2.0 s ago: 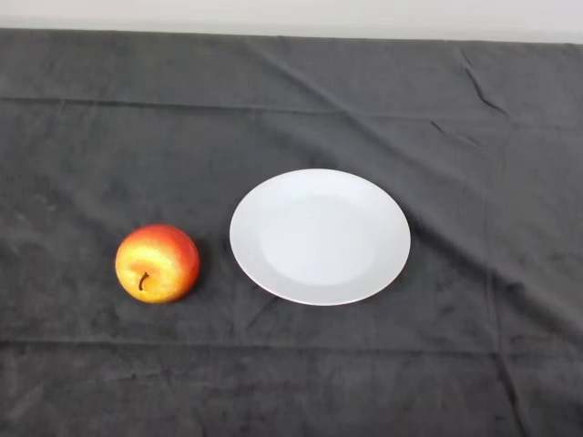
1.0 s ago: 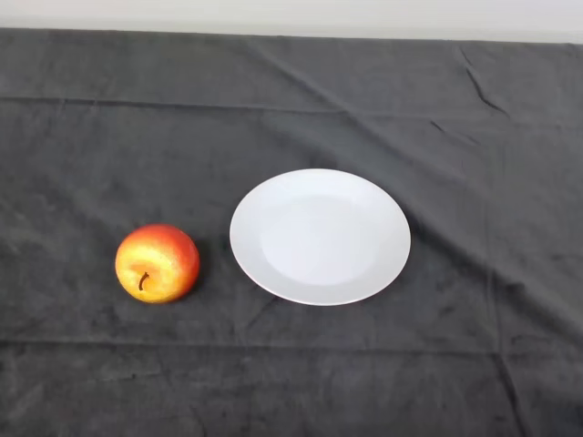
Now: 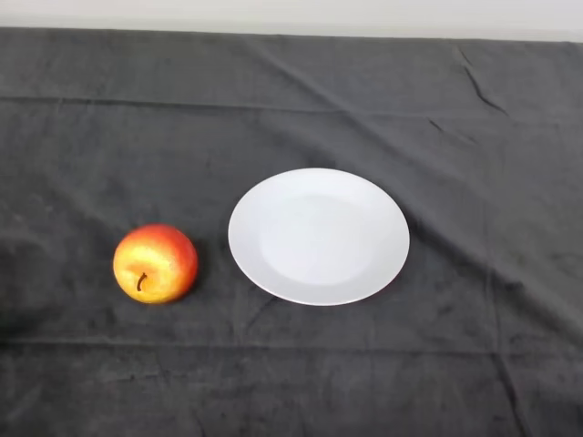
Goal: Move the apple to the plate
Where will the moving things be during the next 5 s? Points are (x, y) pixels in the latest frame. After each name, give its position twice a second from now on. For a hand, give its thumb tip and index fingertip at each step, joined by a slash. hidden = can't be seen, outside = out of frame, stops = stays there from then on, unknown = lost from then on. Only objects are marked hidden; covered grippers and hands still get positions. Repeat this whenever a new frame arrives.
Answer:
red and yellow apple: (156, 263) (156, 262) (155, 262) (155, 262) (162, 253) (163, 244) (172, 242) (176, 193) (211, 191) (302, 185) (333, 219)
black robot hand: outside (108, 316)/(0, 155) (176, 318)/(25, 151) (189, 314)/(69, 154) (206, 296)/(92, 137) (206, 283)/(162, 186) (214, 277)/(179, 189) (215, 235)/(186, 137) (250, 231)/(220, 134) (333, 231)/(321, 126) (359, 266)/(356, 167)

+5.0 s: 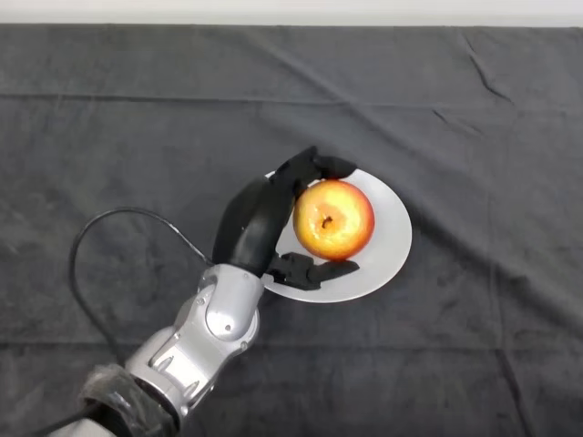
red and yellow apple: (333, 219) (340, 215) (353, 228) (359, 230) (344, 225) (343, 226) stops
black robot hand: (359, 266)/(356, 167) (364, 261)/(364, 162) (366, 294)/(346, 135) (351, 299)/(315, 112) (272, 224)/(183, 0) (120, 256)/(0, 59) outside outside outside outside outside

